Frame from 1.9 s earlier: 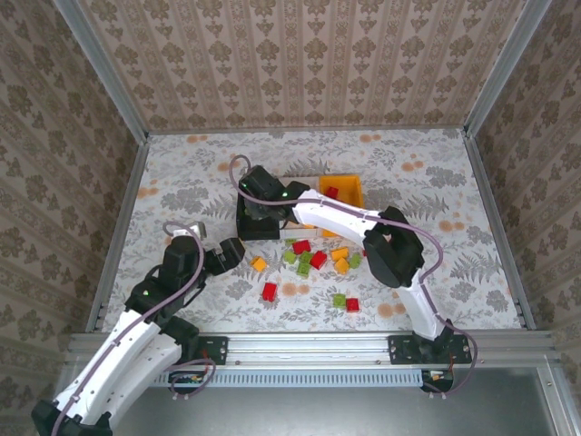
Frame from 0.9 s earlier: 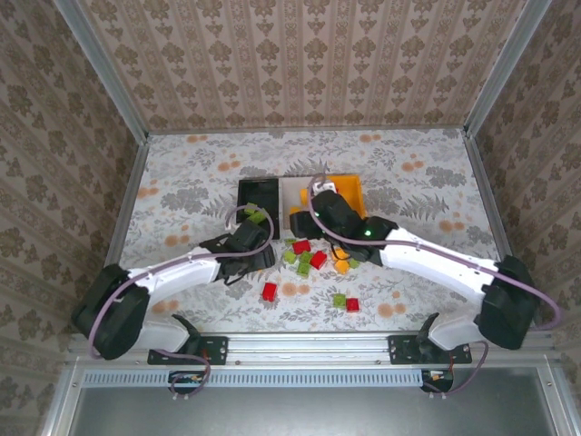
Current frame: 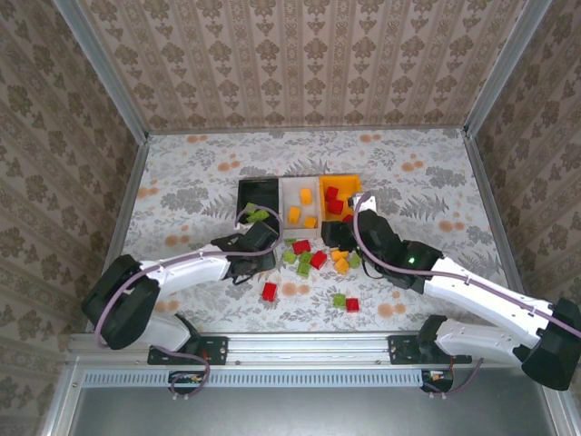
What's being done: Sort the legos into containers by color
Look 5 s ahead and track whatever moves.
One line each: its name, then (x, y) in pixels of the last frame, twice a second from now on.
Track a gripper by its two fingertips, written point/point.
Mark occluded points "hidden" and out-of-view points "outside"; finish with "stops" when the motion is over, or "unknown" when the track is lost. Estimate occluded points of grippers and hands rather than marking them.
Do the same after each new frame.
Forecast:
red lego brick: (270, 292) (270, 292) (270, 292) (270, 292) (271, 292) (278, 292) hidden hidden (335, 216) stops
robot's left gripper: (255, 260)/(267, 258) (288, 206)/(301, 204) (287, 198)/(311, 197) (262, 253)/(288, 257) (260, 285)/(279, 290) (283, 272)/(293, 274) (313, 222)/(323, 224) (334, 189)/(342, 191) (323, 188)/(349, 192) (288, 220)/(321, 227) (252, 251)/(284, 253)
robot's right gripper: (327, 222)/(353, 220) (337, 230)/(362, 229) (342, 237)/(368, 237) (344, 246)/(370, 246) (345, 246)/(370, 246) (353, 246)/(379, 247) (362, 248)/(388, 250) (366, 252)/(393, 255) (364, 264)/(388, 266) (363, 245)/(384, 249) (366, 247)/(380, 250)

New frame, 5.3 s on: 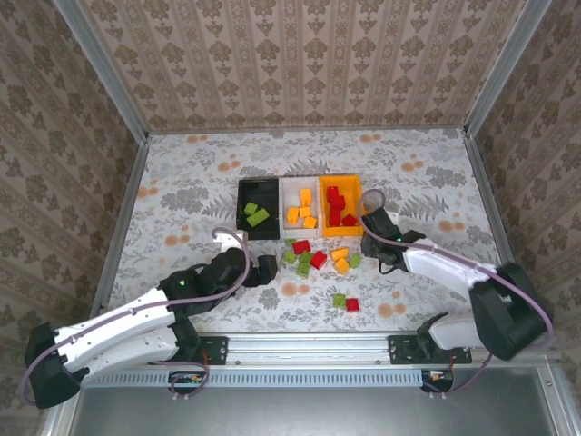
red lego brick: (352, 304) (352, 304) (352, 304) hidden hidden hidden hidden hidden (343, 216) (343, 216) hidden
robot's left gripper: (239, 260)/(270, 259) (230, 263)/(262, 262) (232, 264)/(263, 263) (231, 265)/(262, 263) (230, 267)/(260, 264) (230, 266)/(260, 264) (230, 267)/(260, 264) (231, 269)/(260, 267) (230, 269)/(260, 266) (228, 268)/(258, 264) (226, 268)/(255, 263)
robot's right gripper: (370, 242)/(379, 244) (343, 215)/(353, 216) (331, 214)/(354, 214) (346, 298)/(369, 292) (344, 310)/(362, 304) (349, 301)/(359, 298) (337, 218)/(347, 218) (331, 206)/(351, 206) (326, 268)/(351, 262) (328, 294)/(347, 289) (313, 280)/(323, 278)

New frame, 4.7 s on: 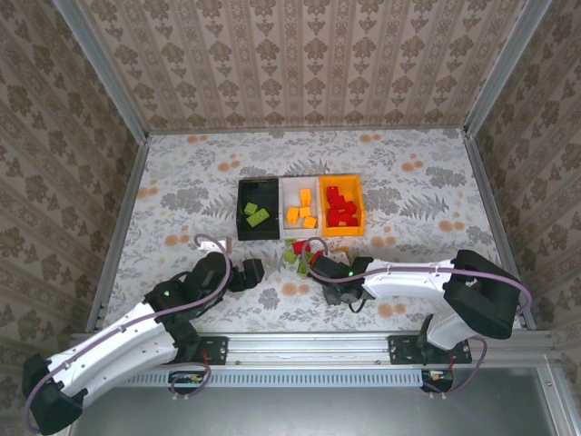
green lego brick: (290, 257) (290, 257) (290, 257) hidden hidden hidden hidden hidden (264, 225) hidden hidden
robot's left gripper: (228, 268)/(257, 264) (224, 268)/(253, 263) (223, 272)/(251, 267) (227, 270)/(256, 265) (266, 245)/(292, 246) (280, 249)/(298, 254) (283, 253)/(293, 256) (248, 212)/(261, 212) (241, 196)/(265, 197) (249, 226)/(280, 228) (241, 260)/(271, 260)
robot's right gripper: (332, 293)/(344, 290) (279, 246)/(289, 243) (254, 206)/(265, 204) (256, 202)/(277, 198) (310, 224)/(333, 221) (334, 225)/(357, 225) (338, 221)/(361, 221) (340, 223)/(364, 224) (344, 232)/(368, 234) (347, 253)/(367, 255) (352, 256)/(367, 259)

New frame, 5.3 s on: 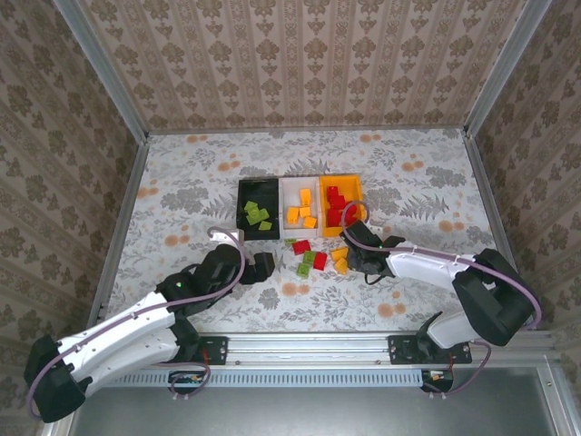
green lego brick: (303, 270) (303, 270) (303, 270) (303, 270) hidden hidden hidden hidden (260, 223) stops
robot's left gripper: (239, 258)/(268, 257) (230, 259)/(259, 257) (223, 269)/(253, 267) (233, 266)/(263, 266) (286, 260)/(309, 268) (295, 266)/(307, 270) (266, 239)/(278, 241) (246, 208)/(261, 207) (255, 202)/(288, 202) (243, 256)/(274, 255) (239, 261)/(268, 258)
robot's right gripper: (356, 258)/(364, 260) (316, 229)/(323, 229) (252, 205)/(261, 204) (264, 201)/(284, 200) (320, 217)/(343, 218) (336, 218)/(359, 220) (339, 224)/(362, 228) (342, 235)/(365, 239) (341, 263)/(363, 263) (323, 259)/(344, 257) (327, 253)/(350, 252)

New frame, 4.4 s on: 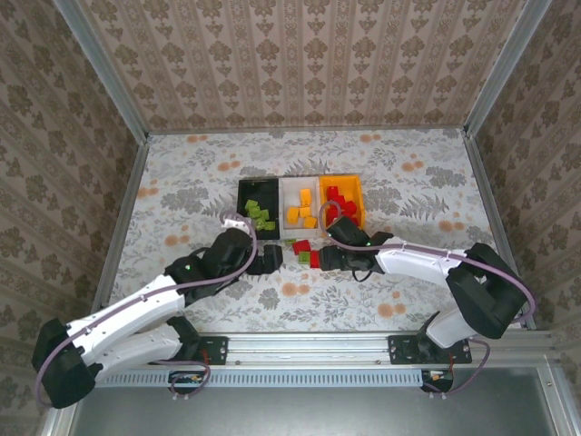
robot's left gripper: (246, 250)/(277, 251) (239, 261)/(268, 258) (237, 262)/(266, 258) (236, 265)/(265, 262) (234, 268)/(263, 264) (235, 270)/(264, 267) (242, 270)/(271, 268) (286, 248)/(312, 252) (294, 250)/(315, 255) (269, 265)/(292, 271) (280, 264)/(302, 272)
robot's right gripper: (325, 260)/(346, 258) (326, 258)/(348, 255) (325, 250)/(347, 252) (338, 251)/(350, 252) (314, 220)/(327, 219) (289, 203)/(307, 202) (303, 208)/(325, 207) (335, 230)/(358, 232) (343, 232)/(366, 234) (344, 231)/(367, 233) (348, 230)/(371, 233)

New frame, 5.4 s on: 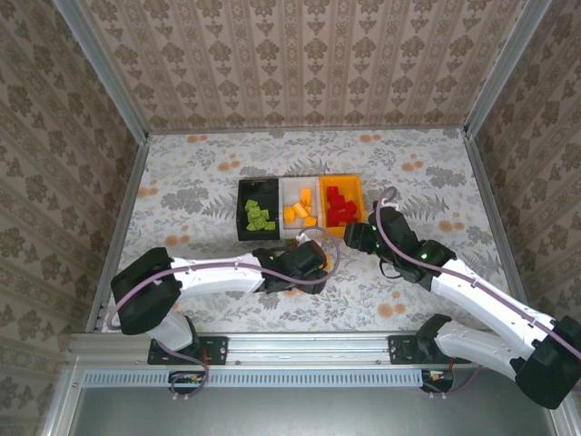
orange lego brick: (324, 263) (324, 263) (324, 263) (324, 263) (324, 263) hidden hidden hidden hidden hidden (306, 205)
robot's left gripper: (297, 269)/(319, 278) (293, 275)/(307, 281) (301, 251)/(312, 255) (331, 195)/(342, 198) (324, 193)/(348, 199) (257, 229)/(287, 233) (228, 264)/(258, 261) (226, 267)/(256, 263) (232, 273)/(261, 270) (258, 271)/(284, 275) (270, 271)/(283, 275)
robot's right gripper: (350, 229)/(373, 232) (353, 230)/(376, 234) (361, 228)/(383, 233) (365, 234)/(388, 240) (361, 240)/(384, 245) (319, 259)/(342, 258) (321, 261)/(332, 259) (299, 213)/(309, 212) (292, 193)/(312, 193) (303, 196)/(326, 196) (316, 205)/(340, 206)

